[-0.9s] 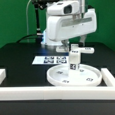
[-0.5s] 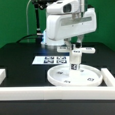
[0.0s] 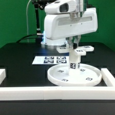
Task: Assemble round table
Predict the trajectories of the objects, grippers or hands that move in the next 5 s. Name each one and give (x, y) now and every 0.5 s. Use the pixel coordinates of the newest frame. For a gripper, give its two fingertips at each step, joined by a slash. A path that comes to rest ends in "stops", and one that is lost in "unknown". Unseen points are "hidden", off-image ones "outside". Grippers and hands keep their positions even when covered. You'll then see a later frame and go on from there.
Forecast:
gripper: (74, 49)/(74, 48) (72, 49)/(74, 48) (70, 49)/(81, 46) (68, 50)/(81, 46) (73, 49)/(83, 45) (68, 50)/(78, 46) (68, 51)/(78, 46) (69, 51)/(79, 46) (71, 50)/(81, 45) (70, 53)/(80, 48) (71, 52)/(78, 49)

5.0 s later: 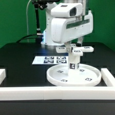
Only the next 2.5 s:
gripper: (71, 52)/(78, 49) (70, 52)/(81, 50) (70, 50)/(83, 50) (70, 50)/(83, 51) (72, 49)/(79, 51) (72, 47)/(81, 49)

